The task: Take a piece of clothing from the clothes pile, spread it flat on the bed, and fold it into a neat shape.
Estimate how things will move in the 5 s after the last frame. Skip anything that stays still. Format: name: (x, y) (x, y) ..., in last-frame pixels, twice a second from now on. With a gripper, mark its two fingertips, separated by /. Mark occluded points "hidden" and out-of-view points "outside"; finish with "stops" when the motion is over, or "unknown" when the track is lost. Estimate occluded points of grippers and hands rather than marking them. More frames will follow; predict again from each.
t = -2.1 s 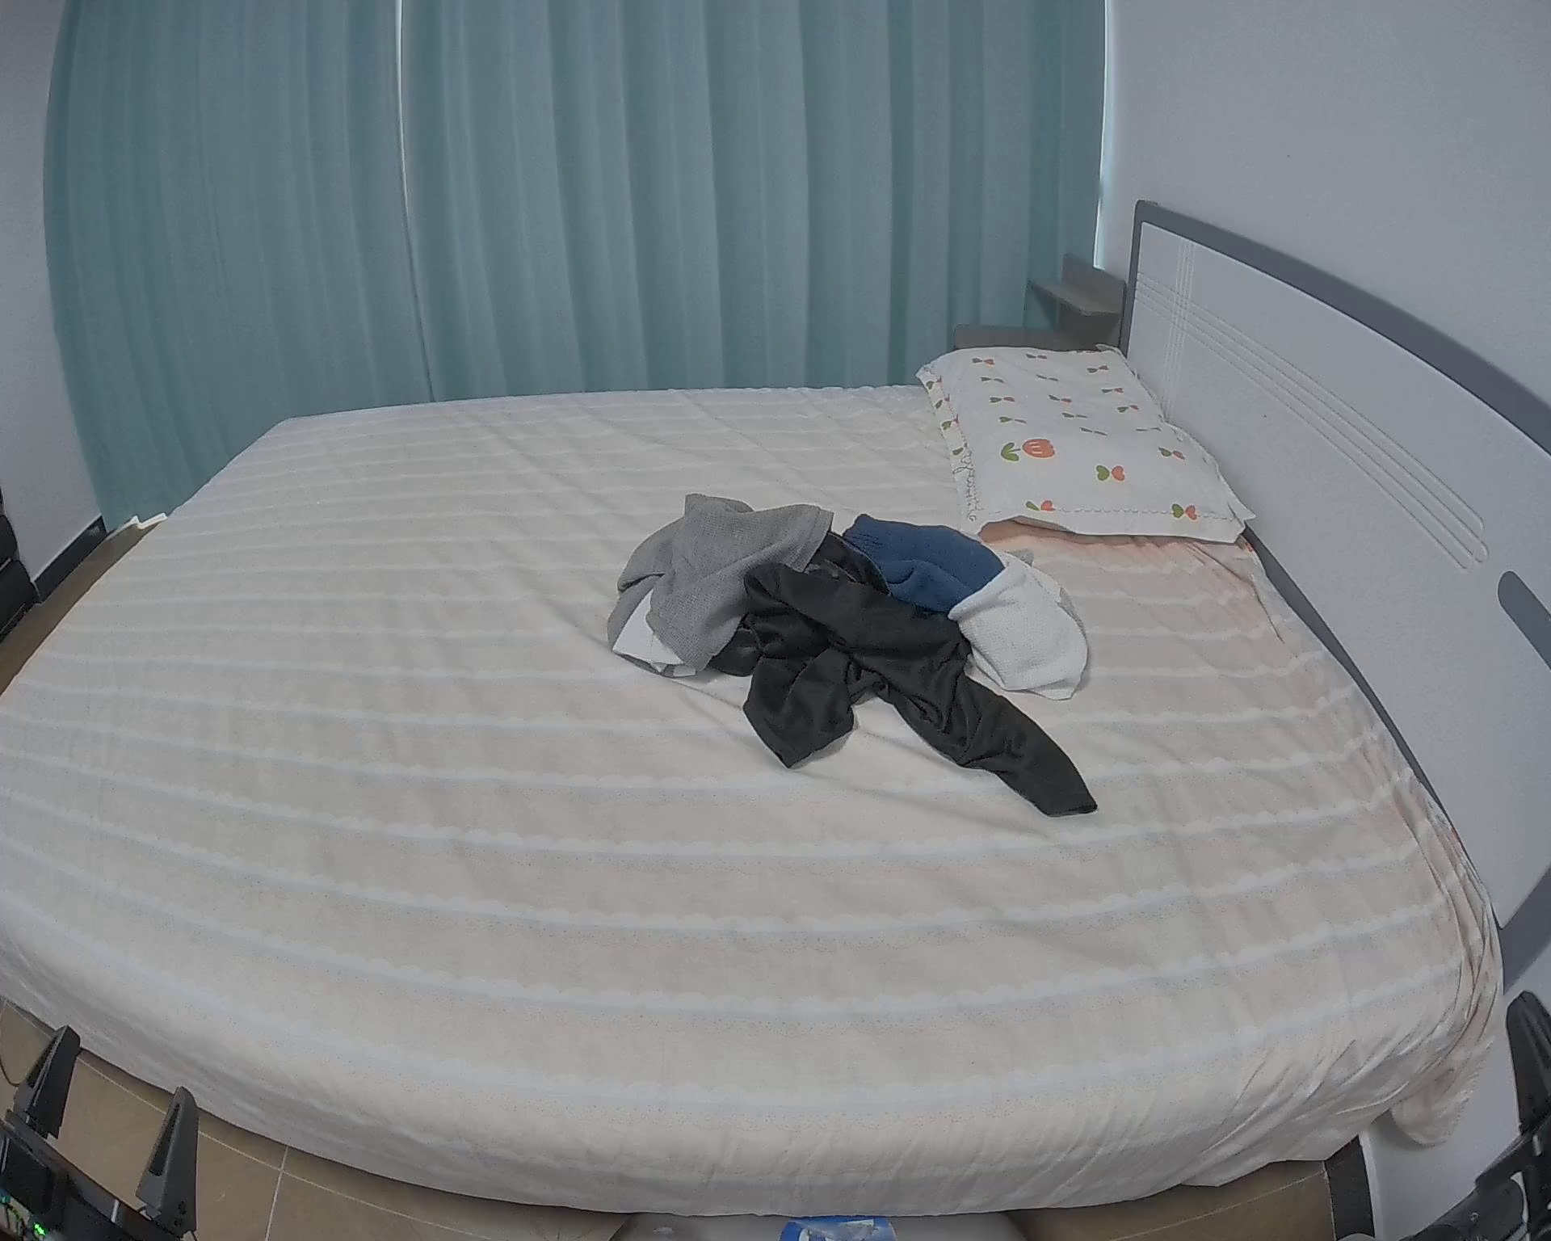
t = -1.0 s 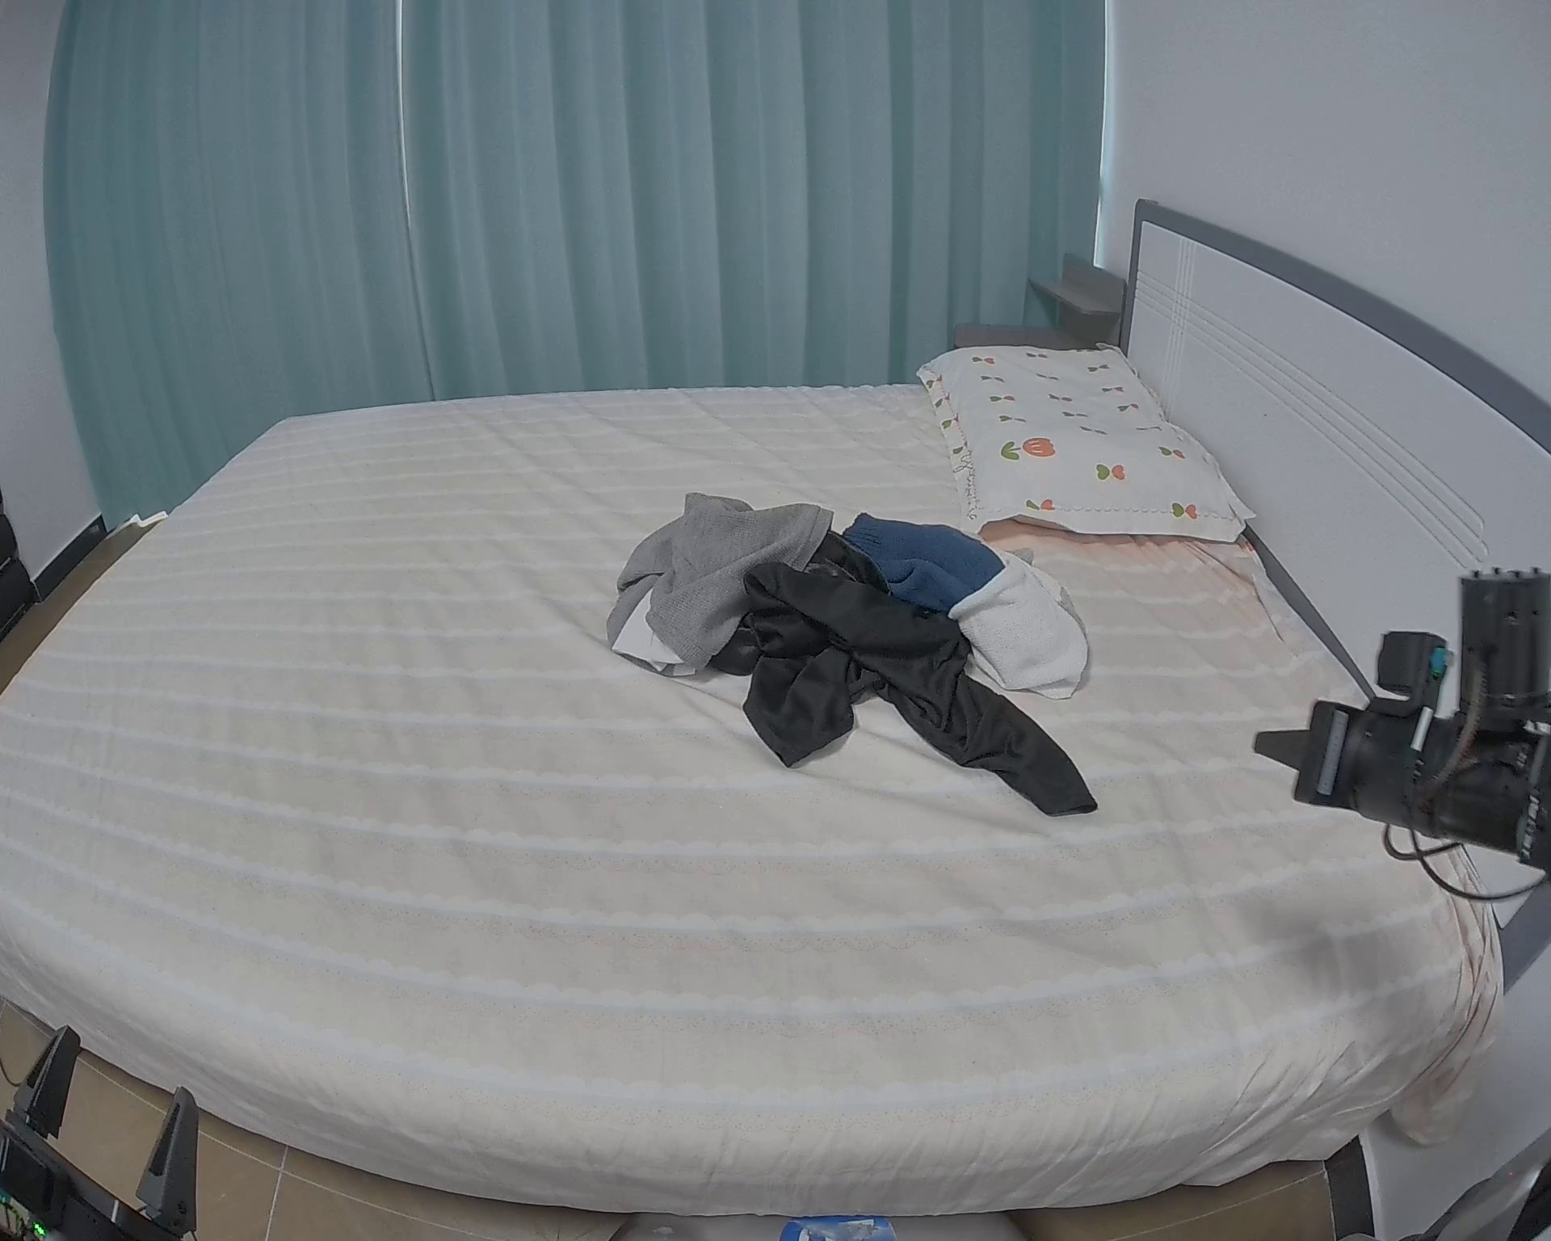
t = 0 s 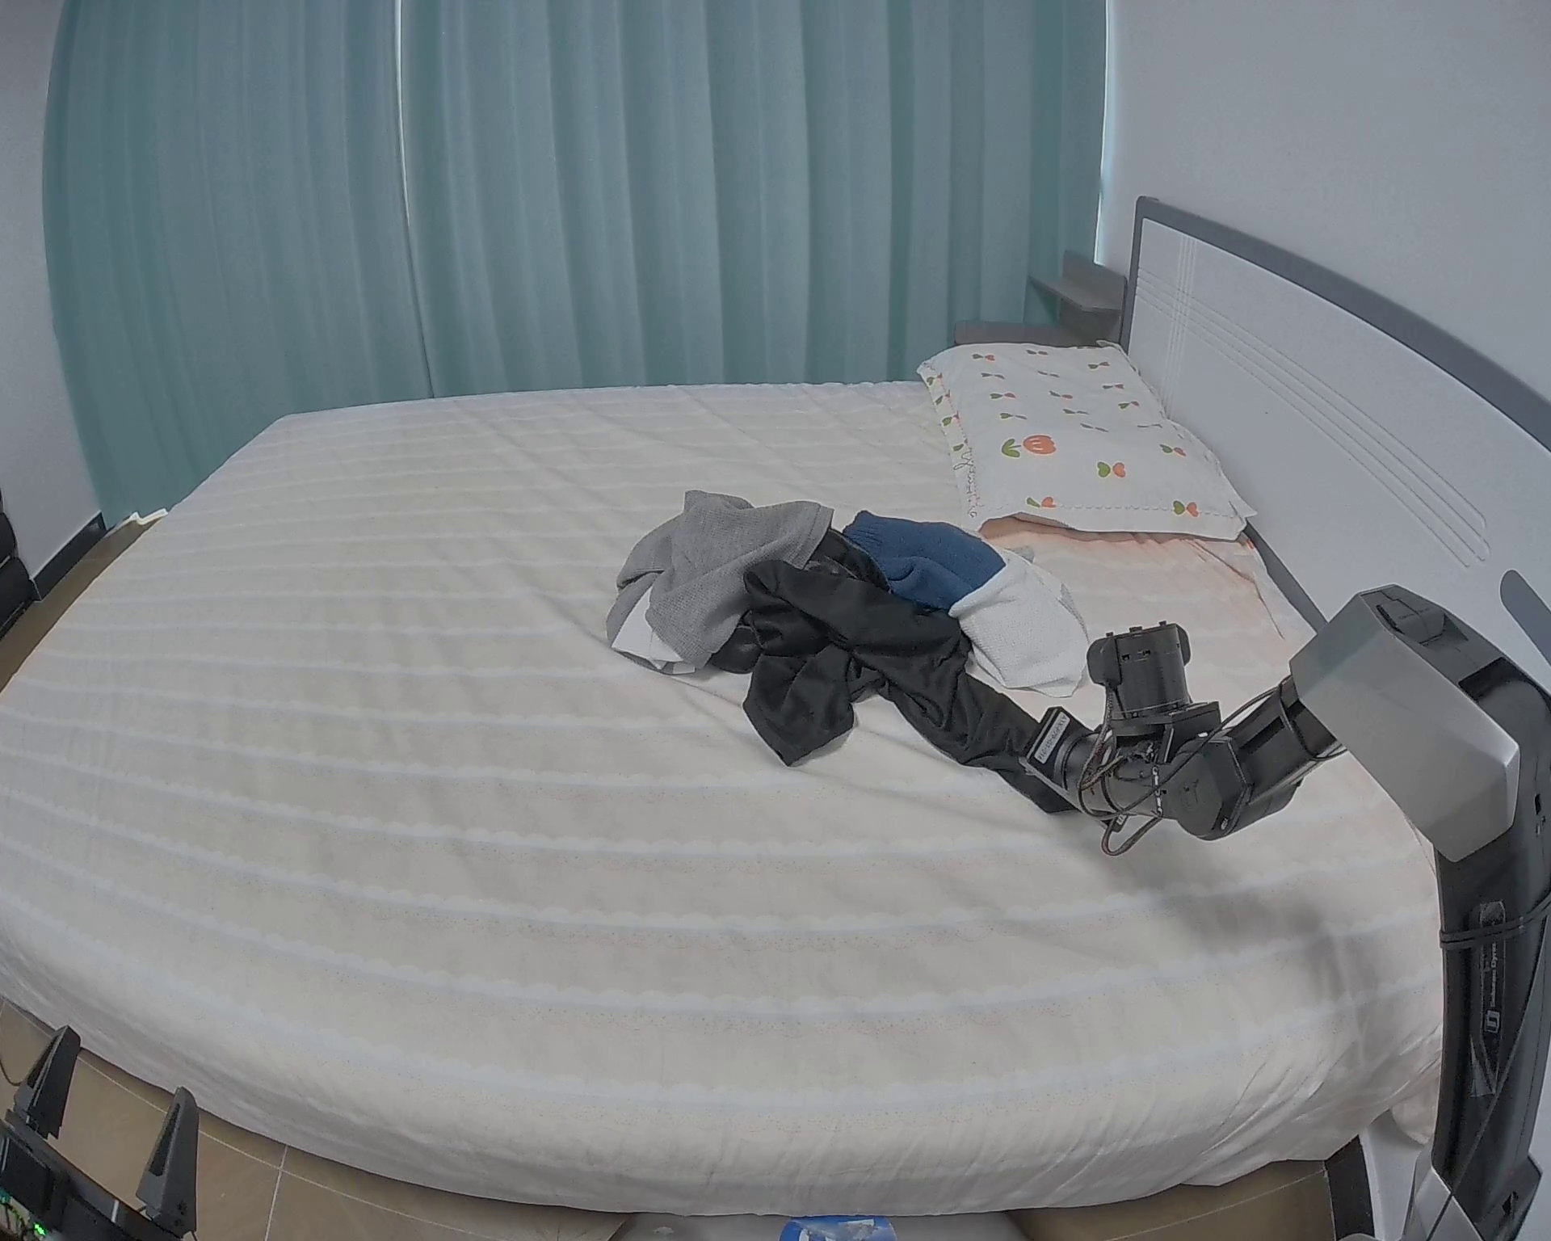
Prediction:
black T-shirt: (880, 671) (879, 670) (878, 668) (877, 667) (929, 642) (981, 618) (1002, 598) (996, 619) (989, 639) (991, 637) (1001, 612)
robot's left gripper: (76, 1033)/(187, 1094) (76, 1033)/(186, 1093) (76, 1033)/(186, 1093) (76, 1033)/(187, 1094) (76, 1033)/(187, 1094) (65, 1020)/(176, 1086) (38, 868)/(133, 931) (262, 794)/(380, 826) (583, 801)/(719, 795) (777, 801)/(908, 782) (786, 781)/(901, 759)
robot's right gripper: (1037, 755)/(1042, 759) (1015, 739)/(1086, 797) (1016, 736)/(1083, 793) (1061, 747)/(1065, 751) (1042, 660)/(1045, 665) (1080, 371)/(1083, 378) (1081, 222)/(1084, 229) (1041, 228)/(1045, 235) (1025, 297)/(1029, 304) (1040, 283)/(1044, 290) (1068, 234)/(1071, 241)

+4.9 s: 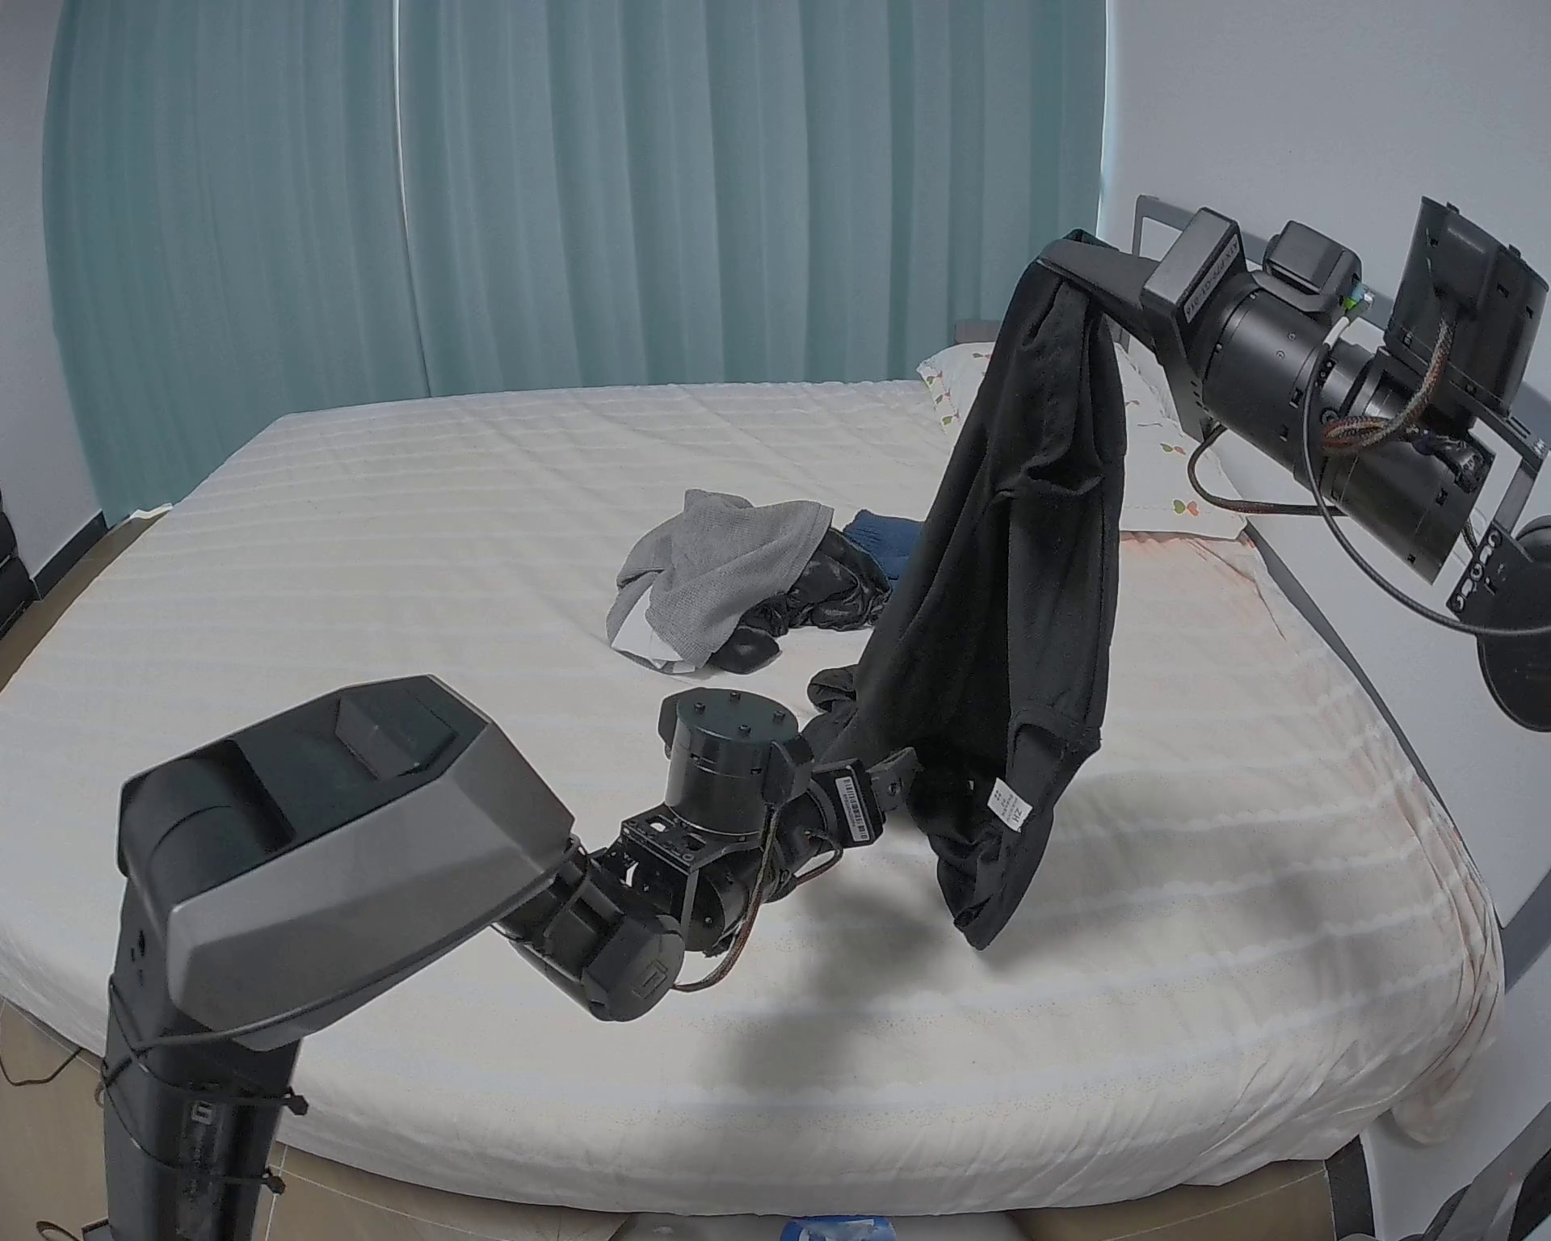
black T-shirt: (999, 613) (1013, 606) (1015, 647) (971, 647) (926, 671) (882, 766) (856, 768) (848, 759) (877, 751) (892, 761) (889, 770)
robot's left gripper: (785, 780)/(902, 757) (794, 762)/(901, 740) (765, 716)/(771, 714) (711, 493)/(718, 488) (670, 553)/(676, 548) (679, 735)/(684, 731) (645, 747)/(650, 742) (615, 726)/(619, 721) (608, 710)/(612, 705) (605, 707)/(609, 702) (591, 702)/(595, 697)
robot's right gripper: (1063, 236)/(1066, 243) (1095, 221)/(1098, 228) (1094, 270)/(1098, 276) (1085, 195)/(1088, 201) (1064, 369)/(1067, 375) (1043, 598)/(1045, 603) (1039, 639)/(1041, 643) (1031, 637)/(1034, 641) (1044, 612)/(1046, 616) stops

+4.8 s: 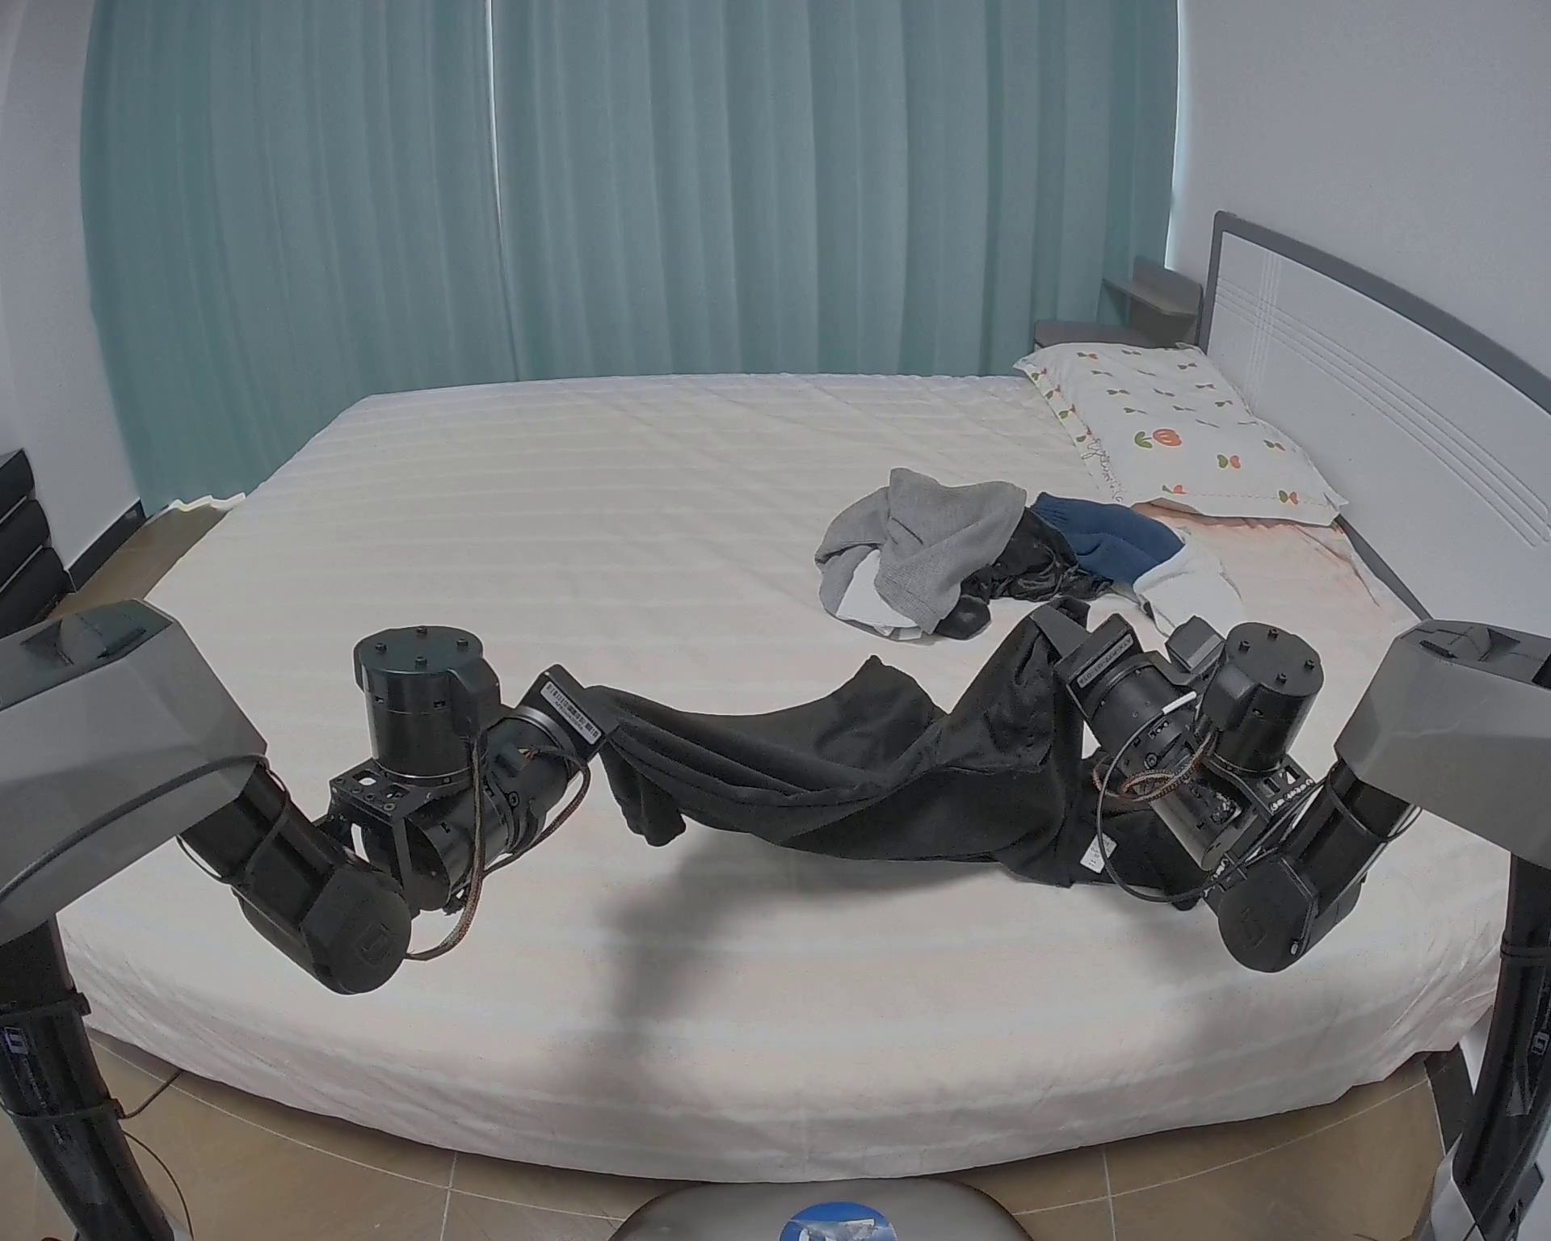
black T-shirt: (889, 768) (889, 773) (889, 776) (897, 766) (904, 756) (911, 747) (926, 623) (945, 571) (932, 645) (904, 764) (891, 855)
robot's left gripper: (598, 707)/(602, 702) (586, 698)/(590, 693) (581, 702)/(586, 697) (586, 707)/(591, 702) (600, 716)/(605, 710) (583, 676)/(588, 671) (541, 562)/(547, 556) (514, 343)/(521, 335) (579, 438)/(585, 432) (644, 549)/(649, 544) (676, 641)/(681, 637)
robot's right gripper: (1048, 603)/(1050, 607) (1051, 601)/(1053, 605) (1052, 598)/(1054, 603) (1057, 593)/(1060, 598) (1066, 598)/(1069, 602) (1114, 544)/(1117, 549) (1306, 311)/(1307, 319) (1391, 57)/(1394, 66) (1227, 176)/(1230, 182) (1112, 331)/(1116, 335) (1050, 496)/(1054, 500)

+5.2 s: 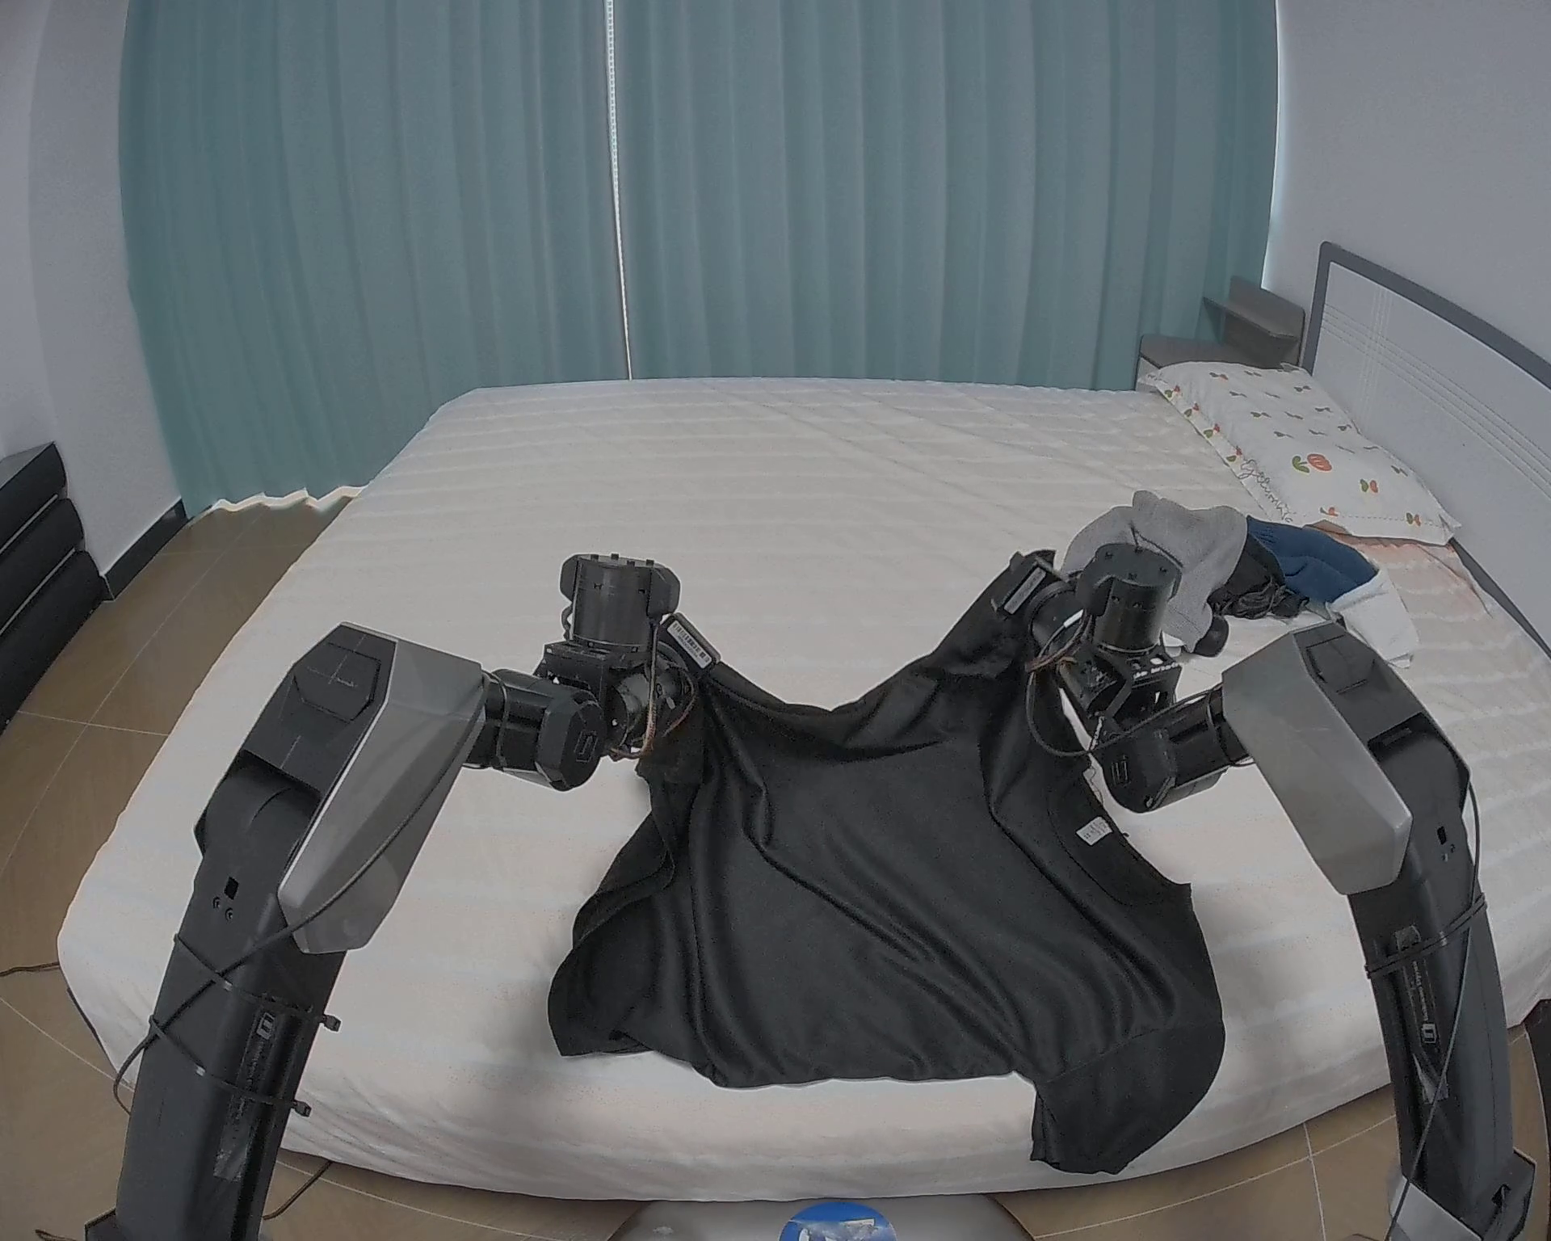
robot's left gripper: (675, 673)/(688, 661) (593, 720)/(663, 651) (555, 739)/(634, 682) (559, 776)/(632, 711) (558, 816)/(633, 744) (545, 874)/(619, 793) (557, 894)/(622, 808) (547, 918)/(613, 833) (550, 954)/(623, 873) (540, 993)/(621, 921) (565, 990)/(644, 939)
robot's right gripper: (1025, 550)/(1037, 559) (1052, 573)/(1124, 619) (1092, 586)/(1157, 639) (1104, 571)/(1153, 638) (1115, 538)/(1144, 625) (1126, 569)/(1158, 653) (1139, 572)/(1169, 660) (1144, 732)/(1189, 811) (1150, 824)/(1195, 896) (1156, 847)/(1199, 916) (1153, 860)/(1198, 928)

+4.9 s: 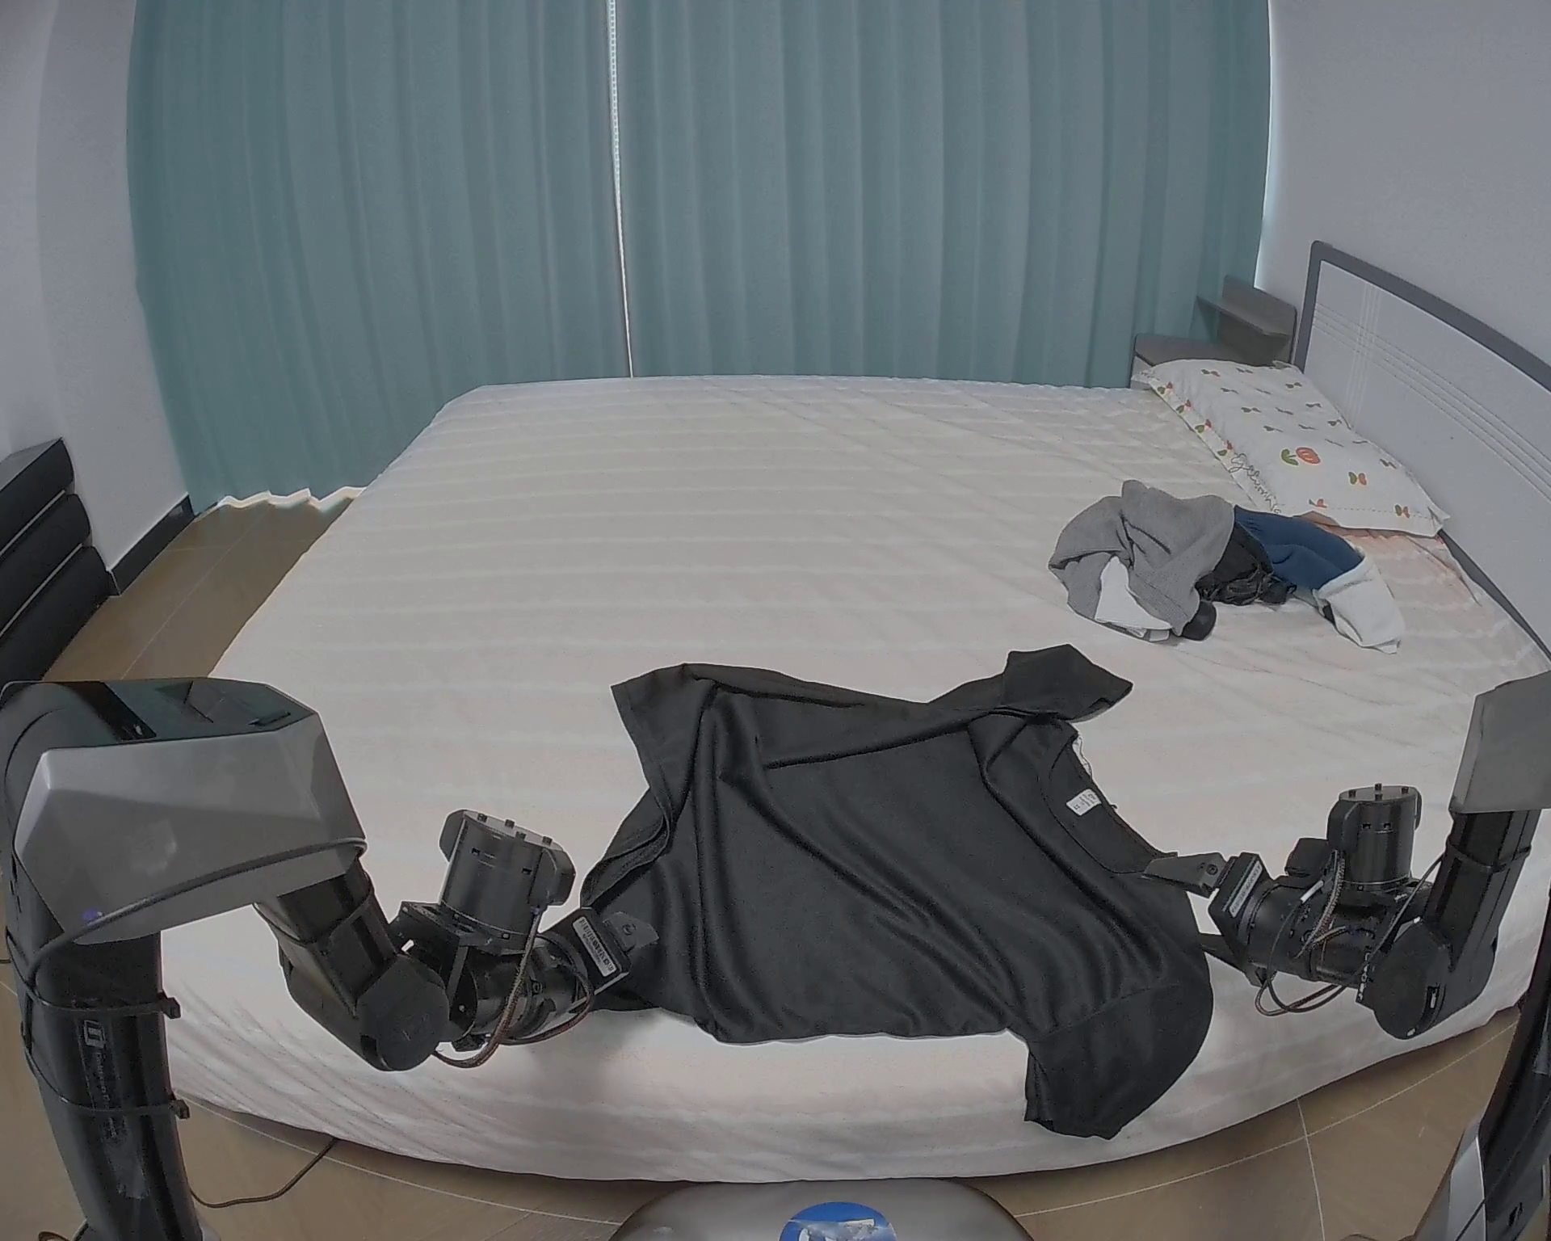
black T-shirt: (889, 865) (889, 865) (881, 865) (874, 869) (874, 875) (879, 885) (877, 887) (875, 889) (834, 890) (822, 921) (823, 938)
robot's left gripper: (556, 996)/(647, 937) (593, 978)/(598, 975) (516, 957)/(521, 954) (487, 975)/(493, 973) (484, 1007)/(490, 1006) (487, 1046)/(493, 1044) (449, 1049)/(552, 1020) (479, 1023)/(581, 972) (489, 986)/(581, 919) (487, 939)/(567, 859) (493, 854)/(558, 764)
robot's right gripper: (1154, 860)/(1198, 927) (1162, 859)/(1209, 924) (1166, 885)/(1226, 930) (1151, 908)/(1209, 941) (1216, 928)/(1220, 930) (1227, 926)/(1231, 927) (1190, 892)/(1247, 930) (1219, 808)/(1246, 887) (1220, 802)/(1244, 882) (1211, 812)/(1236, 892) (1200, 819)/(1227, 898)

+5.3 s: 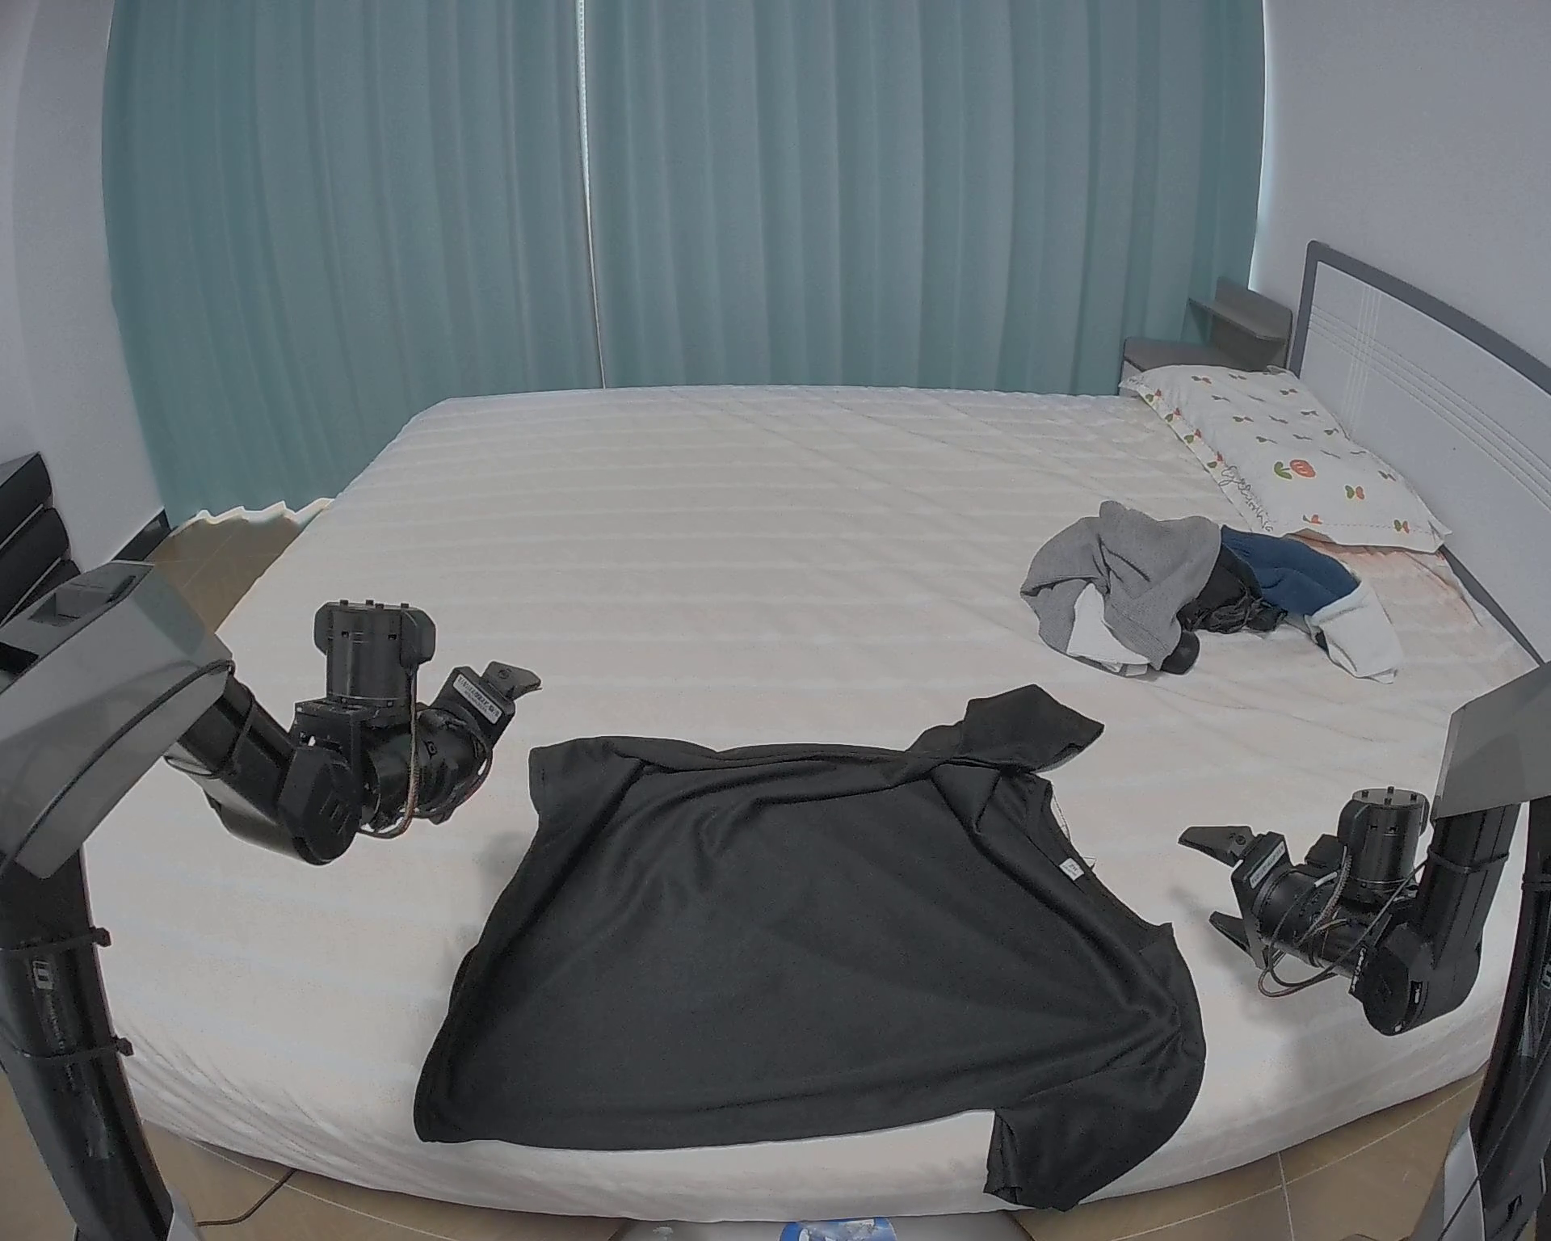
black T-shirt: (824, 945) (824, 945) (824, 945) (824, 945) (818, 937) (810, 926) (803, 919) (795, 912) (783, 907) (773, 905) (768, 907)
robot's left gripper: (478, 775)/(536, 686) (509, 720)/(561, 640) (518, 762)/(573, 688) (526, 782)/(585, 714) (536, 724)/(540, 721) (508, 710)/(511, 706) (494, 689)/(497, 685) (473, 671)/(475, 667) (443, 664)/(445, 660) (426, 664)/(428, 660) (404, 714)/(449, 642)

